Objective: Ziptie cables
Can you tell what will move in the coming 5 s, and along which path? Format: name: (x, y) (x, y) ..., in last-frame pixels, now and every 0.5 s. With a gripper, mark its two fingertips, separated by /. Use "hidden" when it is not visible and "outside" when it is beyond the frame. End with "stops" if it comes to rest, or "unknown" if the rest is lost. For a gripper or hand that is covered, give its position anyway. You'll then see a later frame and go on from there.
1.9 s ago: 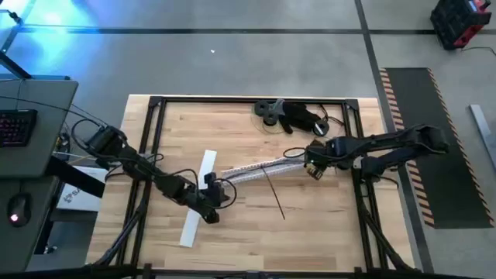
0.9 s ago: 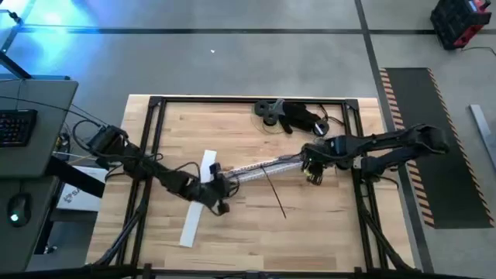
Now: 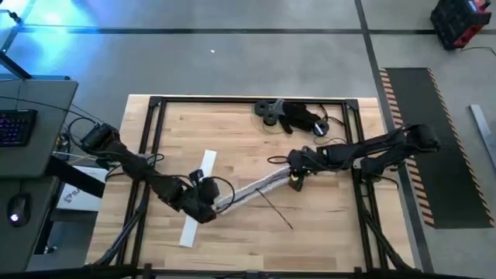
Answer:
white duct cover strip: (198, 198) (198, 198) (199, 193) (199, 177) (205, 178) (205, 177) (206, 176) (207, 174) (208, 172) (220, 171) (227, 169)
left gripper: (216, 208)/(212, 201) (201, 209)/(186, 205) (201, 202)/(189, 198) (202, 187)/(190, 183) (207, 188)/(195, 184) (208, 188)/(196, 184) (208, 188)/(197, 183) (208, 187)/(197, 182) (208, 187)/(198, 181) (215, 185)/(206, 177) (217, 185)/(210, 175)
right gripper: (290, 176)/(285, 168) (285, 179)/(280, 170) (284, 181)/(278, 171) (283, 182)/(277, 173) (282, 183)/(277, 174) (282, 183)/(277, 174) (282, 183)/(277, 174) (282, 183)/(277, 174) (282, 183)/(277, 174) (277, 194)/(274, 184) (276, 197)/(273, 187)

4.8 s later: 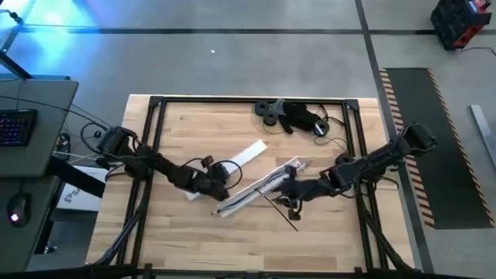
white duct cover strip: (226, 170) (227, 169) (228, 169) (229, 168) (229, 168) (228, 167) (226, 167) (237, 166) (242, 178) (244, 191) (242, 196)
white slotted cable duct: (259, 188) (254, 193) (249, 198) (246, 201) stops
black and white cable bundle: (259, 189) (254, 193) (248, 197) (245, 200) stops
black zip tie: (276, 209) (269, 216) (262, 222) (258, 226) stops
left gripper: (219, 184)/(211, 174) (215, 187)/(208, 177) (212, 190)/(205, 179) (210, 190)/(204, 181) (210, 189)/(207, 182) (209, 194)/(206, 187) (209, 192)/(206, 185) (210, 188)/(206, 183) (203, 184)/(200, 178) (199, 187)/(197, 181) (201, 196)/(200, 191)
right gripper: (274, 201)/(272, 191) (278, 192)/(275, 182) (283, 183)/(279, 173) (270, 175)/(263, 164) (238, 170)/(228, 157) (232, 172)/(225, 159) (230, 172)/(227, 159) (240, 171)/(237, 159) (248, 182)/(244, 169) (252, 193)/(247, 181) (252, 199)/(246, 187)

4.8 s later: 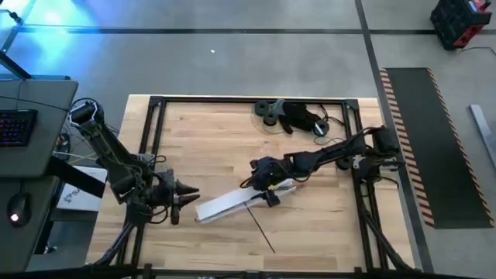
left gripper: (201, 195)/(200, 190) (202, 197)/(201, 193) (203, 198)/(202, 196) (205, 203)/(205, 201) (207, 207)/(207, 205) (209, 209)/(208, 207) (210, 211)/(209, 209) (214, 211)/(214, 209) (224, 209)/(223, 207) (232, 208)/(231, 206) (236, 208)/(235, 207)

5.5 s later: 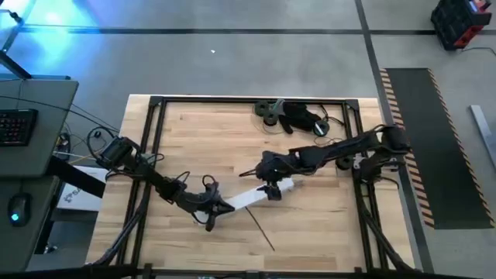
white duct cover strip: (245, 200) (244, 201) (245, 201) (243, 174) (244, 153) stops
white slotted cable duct: (246, 201) (246, 201) (246, 201) (243, 176) (244, 156) stops
black and white cable bundle: (245, 200) (245, 200) (245, 200) (244, 177) (246, 158) stops
black zip tie: (258, 225) (258, 226) (258, 226) (250, 201) (257, 178) stops
left gripper: (235, 210)/(234, 208) (234, 212)/(233, 209) (236, 208)/(235, 205) (227, 174)/(226, 172) (219, 165)/(219, 164) (215, 179)/(215, 177) (205, 148)/(205, 146) (202, 155)/(202, 153) (202, 155)/(202, 153) (201, 154)/(201, 153) (198, 151)/(198, 149)
right gripper: (260, 190)/(256, 177) (270, 193)/(267, 186) (276, 195)/(271, 184) (273, 175)/(269, 164) (277, 154)/(274, 143) (292, 159)/(292, 157) (304, 166)/(304, 164) (306, 168)/(306, 166) (306, 162)/(306, 160) (305, 159)/(305, 157) (308, 159)/(308, 156)

